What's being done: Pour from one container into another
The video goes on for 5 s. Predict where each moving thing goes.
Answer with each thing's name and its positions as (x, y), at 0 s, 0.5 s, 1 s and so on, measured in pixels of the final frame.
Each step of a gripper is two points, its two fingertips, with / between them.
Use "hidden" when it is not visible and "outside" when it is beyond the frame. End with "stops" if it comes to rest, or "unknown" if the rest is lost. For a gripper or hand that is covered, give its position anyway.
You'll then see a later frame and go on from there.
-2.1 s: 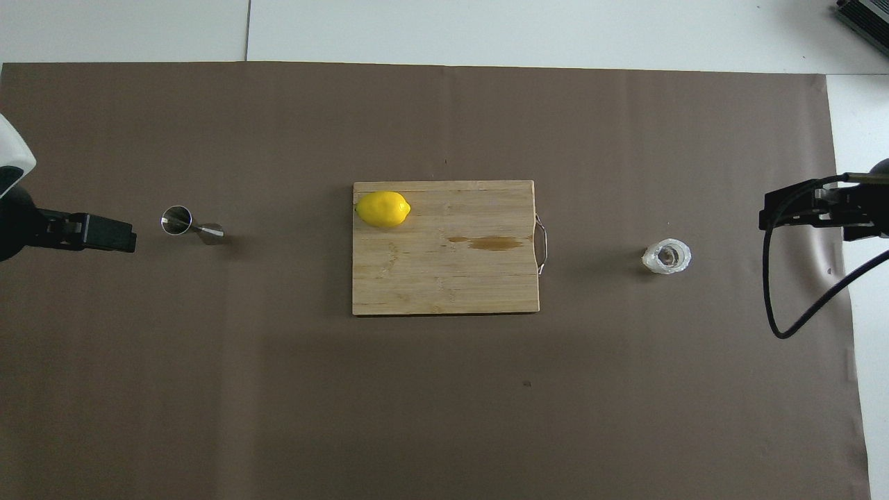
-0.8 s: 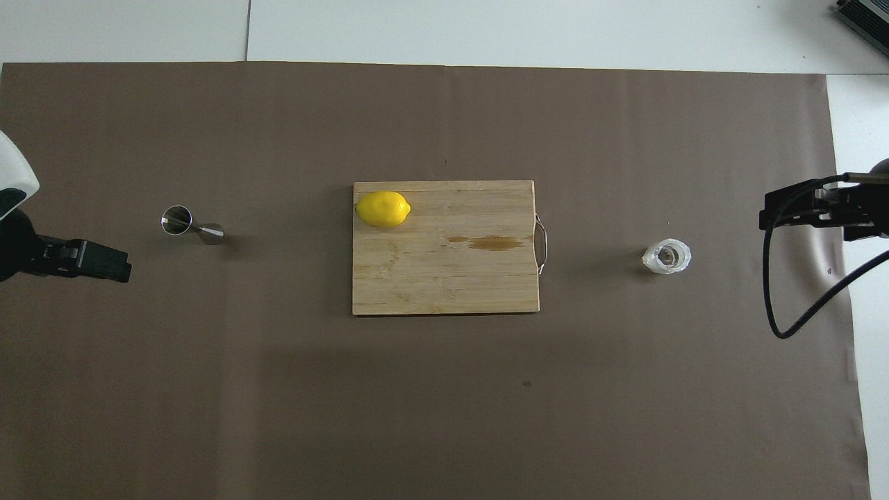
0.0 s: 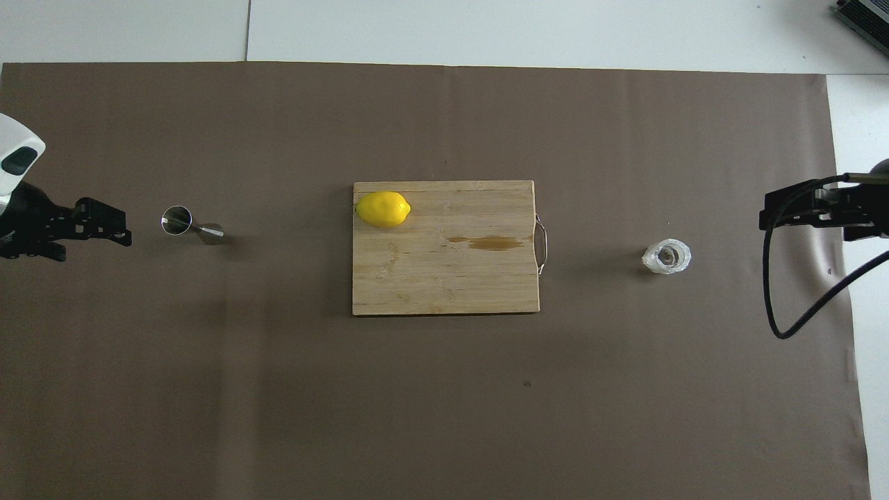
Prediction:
robot's left gripper: (122, 238)/(59, 253) (146, 223)/(113, 270) (152, 211)/(155, 265) (156, 214)/(175, 262) (153, 209)/(175, 253) (154, 204)/(178, 248) (164, 199)/(189, 242) (161, 199)/(187, 242) (164, 200)/(187, 239) (173, 206)/(187, 229) (171, 194)/(185, 218)

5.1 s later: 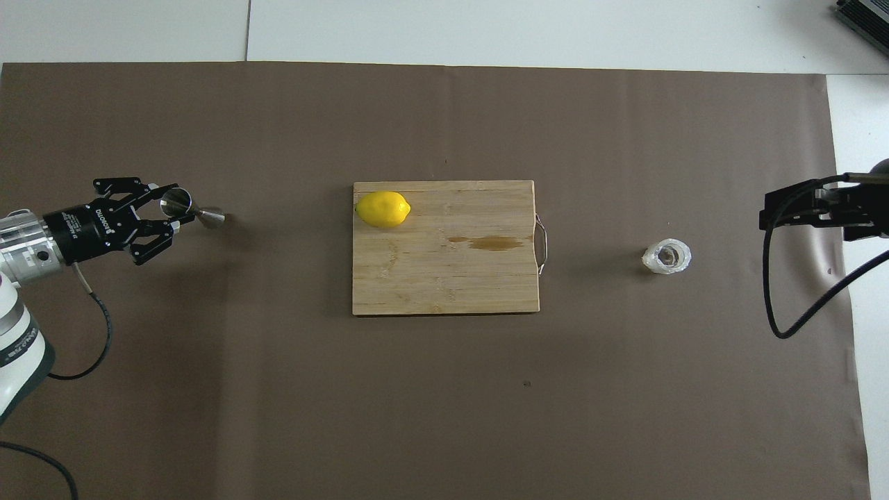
steel jigger: (192, 208) (231, 168) (328, 171) (414, 187) (472, 224) (486, 228) (488, 235) stops
robot's left gripper: (173, 188)/(187, 212) (220, 141)/(235, 168) (317, 144)/(334, 169) (401, 165)/(425, 185) (462, 203)/(485, 222) (476, 209)/(498, 226) (478, 213)/(501, 231) (465, 208)/(505, 238) (460, 169)/(504, 212) (443, 142)/(478, 194) (450, 144)/(471, 204)
robot's right gripper: (846, 230)/(766, 220) (846, 230)/(766, 220) (846, 230)/(766, 220) (846, 230)/(766, 220) (846, 230)/(766, 220) (846, 230)/(766, 220) (846, 230)/(766, 220) (846, 230)/(766, 220) (846, 230)/(766, 220) (845, 236)/(767, 239) (820, 223)/(759, 256)

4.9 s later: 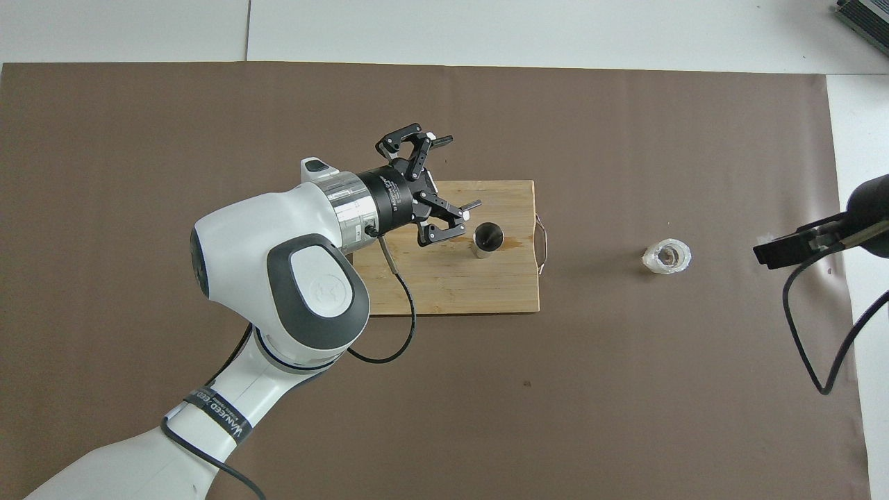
robot's left gripper: (446, 139)/(472, 198) (443, 155)/(457, 217) (443, 159)/(457, 220) (442, 159)/(456, 221) (442, 159)/(456, 221) (442, 159)/(456, 221) (447, 176)/(446, 237) (395, 184)/(366, 238) (338, 183)/(289, 219) (261, 185)/(201, 200) (177, 189)/(111, 193)
robot's right gripper: (830, 228)/(762, 253) (785, 221)/(744, 269) (731, 208)/(716, 260) (707, 214)/(701, 264) (702, 215)/(697, 265) (701, 215)/(697, 266) (701, 215)/(697, 265) (694, 218)/(693, 268) (678, 225)/(679, 273) (668, 228)/(671, 275) (663, 231)/(666, 278)

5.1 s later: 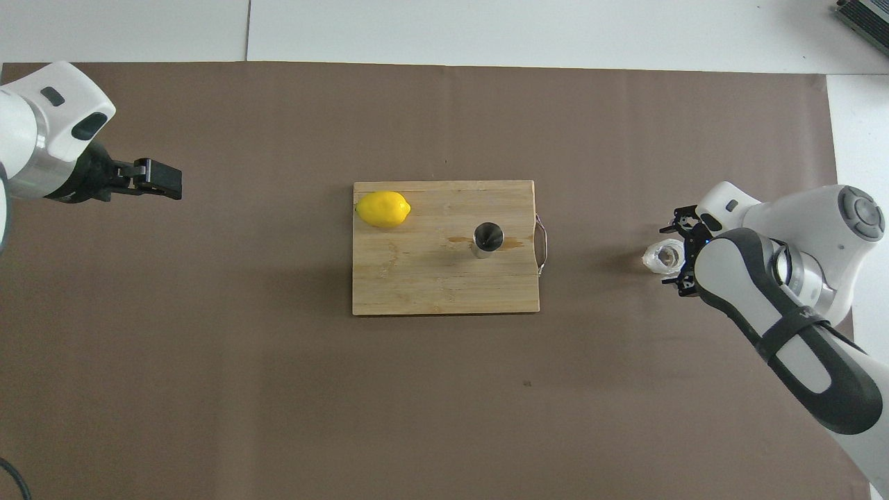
small clear glass: (667, 257) (667, 257) (666, 257) (665, 257) (664, 257) (663, 254) (651, 243) (621, 224) (578, 217) (538, 218) (521, 214)
robot's left gripper: (170, 192)/(103, 193) (127, 222)/(51, 215) (107, 233)/(28, 226) (98, 237)/(17, 231) stops
robot's right gripper: (664, 231)/(667, 278) (658, 234)/(662, 280) (658, 240)/(660, 275) (661, 242)/(664, 276) (658, 244)/(659, 271) (658, 243)/(659, 268) (646, 231)/(646, 257) (618, 213)/(616, 241) (574, 208)/(570, 238) (544, 205)/(541, 235) (532, 197)/(530, 227)

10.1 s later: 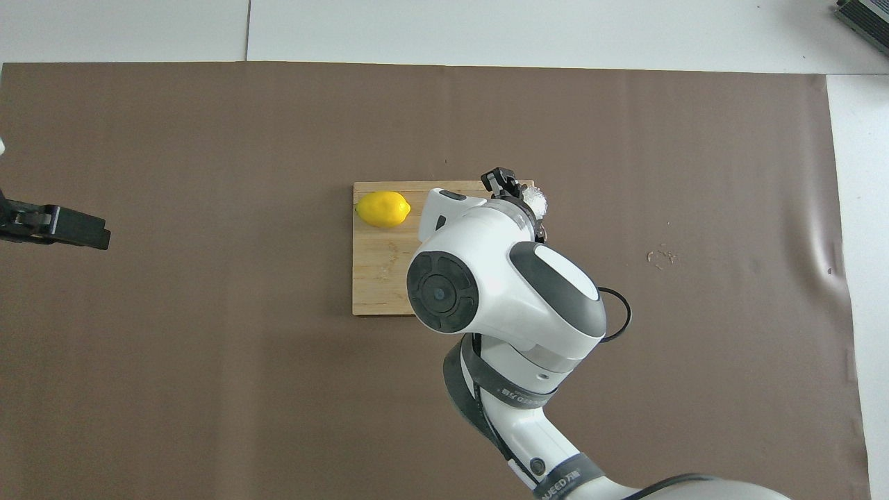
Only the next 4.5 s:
small clear glass: (529, 206) (524, 210) (526, 210) hidden hidden (597, 214) (620, 233) (646, 258) (654, 260) (668, 257)
robot's right gripper: (521, 188)/(534, 216) (520, 193)/(530, 222) (519, 197)/(527, 227) (530, 199)/(535, 229) (566, 197)/(569, 226) (615, 211)/(617, 238) (630, 240)/(631, 265) (642, 248)/(644, 273) (655, 248)/(656, 273) (666, 242)/(668, 270)

